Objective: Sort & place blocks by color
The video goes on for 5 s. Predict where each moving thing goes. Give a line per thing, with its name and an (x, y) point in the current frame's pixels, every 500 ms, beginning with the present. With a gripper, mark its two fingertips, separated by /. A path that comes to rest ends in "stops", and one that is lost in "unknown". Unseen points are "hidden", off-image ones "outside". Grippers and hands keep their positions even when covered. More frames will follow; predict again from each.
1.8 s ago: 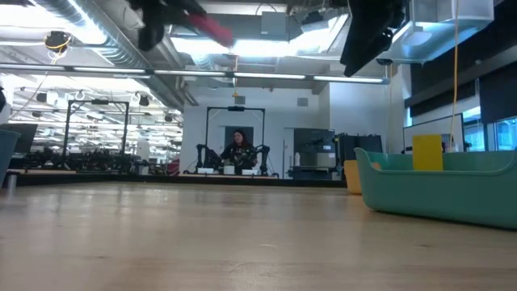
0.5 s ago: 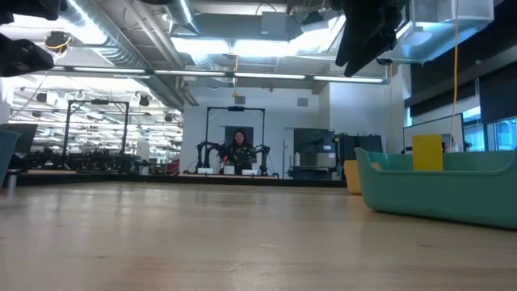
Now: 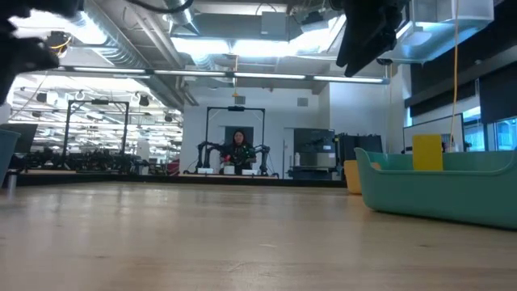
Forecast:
robot's left gripper: outside (176, 7)/outside outside (235, 2)/outside (235, 4)/outside (233, 11)/outside (237, 6)/outside (237, 9)/outside (237, 10)/outside (237, 9)/outside outside
robot's right gripper: (338, 66)/(346, 76) (356, 68)/(358, 79) (367, 44)/(372, 67) outside/(344, 32) outside/(347, 27) outside/(426, 41) outside outside outside outside outside

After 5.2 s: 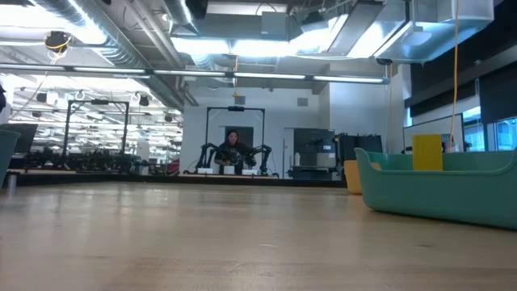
red block: hidden hidden hidden hidden hidden (219, 7) (201, 5) (183, 2) hidden hidden hidden
robot's left gripper: outside outside outside outside outside outside (189, 1)/outside (179, 6)/outside outside outside outside
robot's right gripper: outside outside outside outside outside outside (360, 18)/(375, 60) (344, 28)/(354, 78) (345, 12)/(347, 63) (349, 19)/(350, 69) (348, 19)/(350, 69)

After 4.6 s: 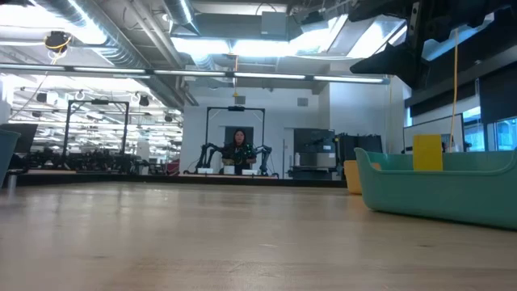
robot's left gripper: outside outside outside outside outside outside outside (145, 16)/(145, 16) (135, 19)/(135, 19) (135, 32)/(135, 32) (138, 53)/(138, 53)
robot's right gripper: (349, 19)/(350, 69) (348, 19)/(350, 69) (348, 19)/(350, 68) (348, 19)/(350, 68) (347, 13)/(348, 63) (348, 5)/(347, 59) stops

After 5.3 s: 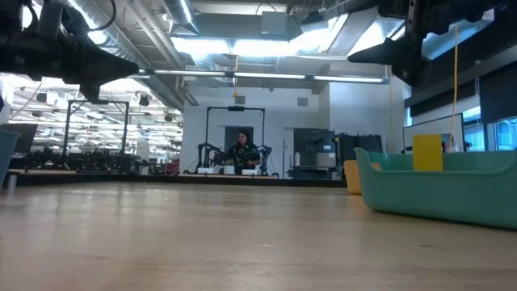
robot's right gripper: (345, 11)/(347, 59) (362, 29)/(361, 30) (406, 18)/(405, 18) (415, 41)/(415, 41) (414, 65)/(414, 65) (417, 63)/(417, 63) stops

